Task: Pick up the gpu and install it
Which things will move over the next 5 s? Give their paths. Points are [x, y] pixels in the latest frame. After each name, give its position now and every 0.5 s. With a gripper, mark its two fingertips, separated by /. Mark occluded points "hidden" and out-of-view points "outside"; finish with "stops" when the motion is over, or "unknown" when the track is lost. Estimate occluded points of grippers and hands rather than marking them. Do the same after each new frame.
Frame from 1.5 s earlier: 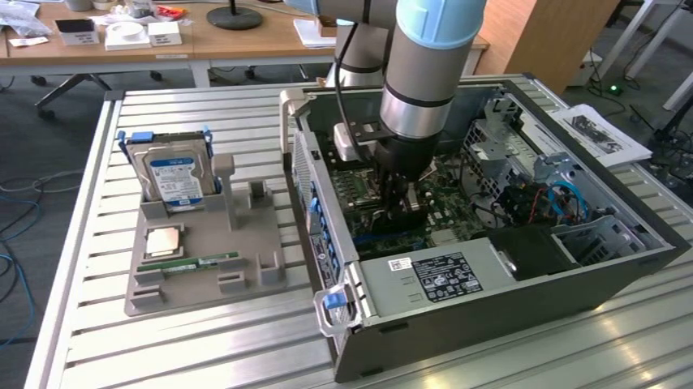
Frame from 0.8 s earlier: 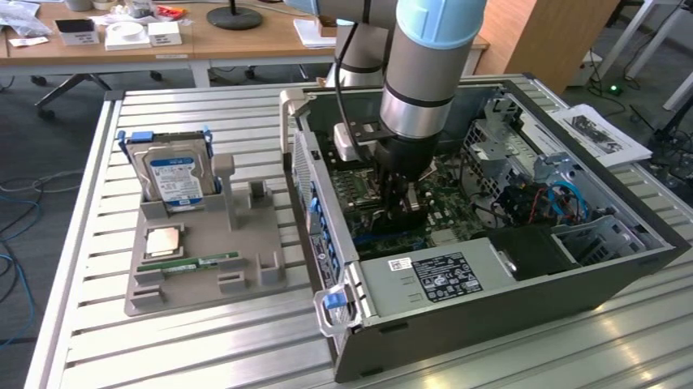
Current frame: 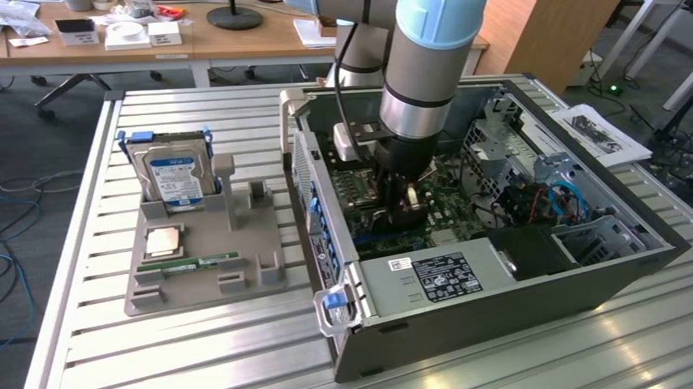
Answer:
black robot gripper: [395, 224]/[384, 203] [396, 219]/[385, 198] [397, 214]/[385, 193] [398, 209]/[386, 188] [399, 204]/[386, 183] [402, 197]/[389, 175] [406, 188]/[393, 165] stops

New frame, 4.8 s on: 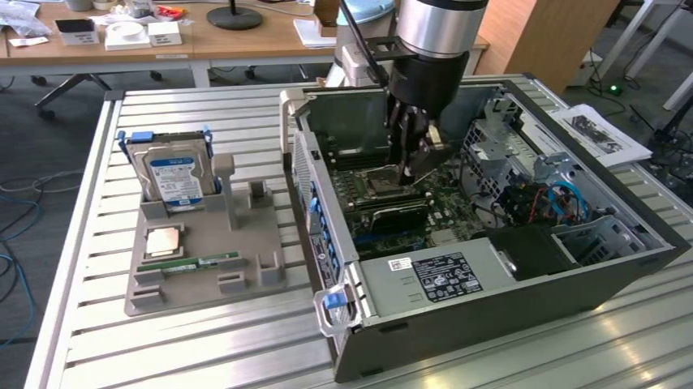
black robot gripper: [406, 185]/[393, 163] [405, 182]/[395, 166] [403, 180]/[396, 168] [402, 178]/[398, 170] [401, 176]/[398, 172] [405, 176]/[403, 172] [403, 174]/[401, 170] [400, 175]/[398, 171] [398, 180]/[396, 175] [396, 184]/[394, 180] [394, 189]/[392, 184]

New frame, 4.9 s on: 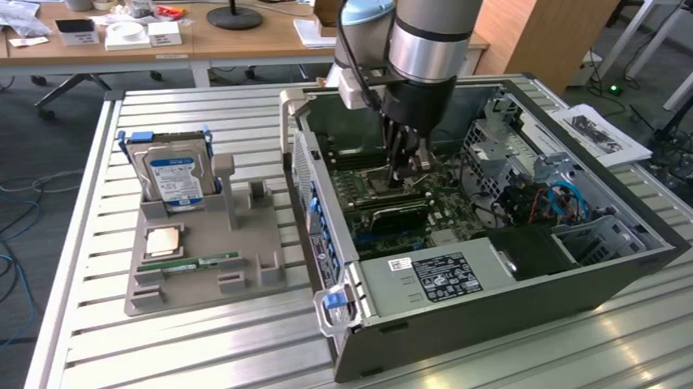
black robot gripper: [394, 188]/[392, 184] [393, 192]/[390, 188] [391, 196]/[389, 191] [390, 199]/[388, 195] [390, 200]/[388, 196] [389, 203]/[387, 199] [389, 206]/[387, 202] stops

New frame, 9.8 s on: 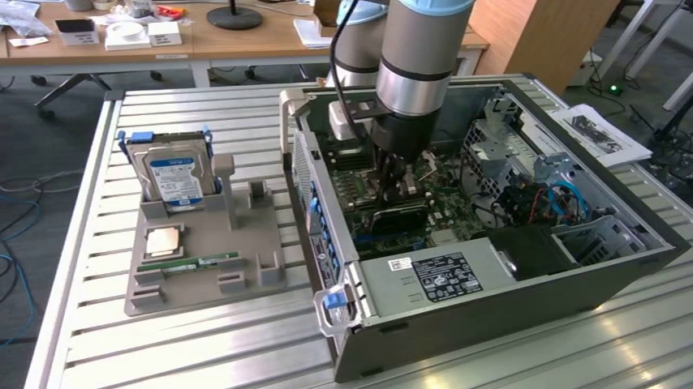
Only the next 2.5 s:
black robot gripper: [386, 207]/[383, 203] [387, 200]/[385, 196] [389, 193]/[387, 189] [391, 190]/[388, 185] [393, 186]/[390, 181] [394, 182]/[392, 178]

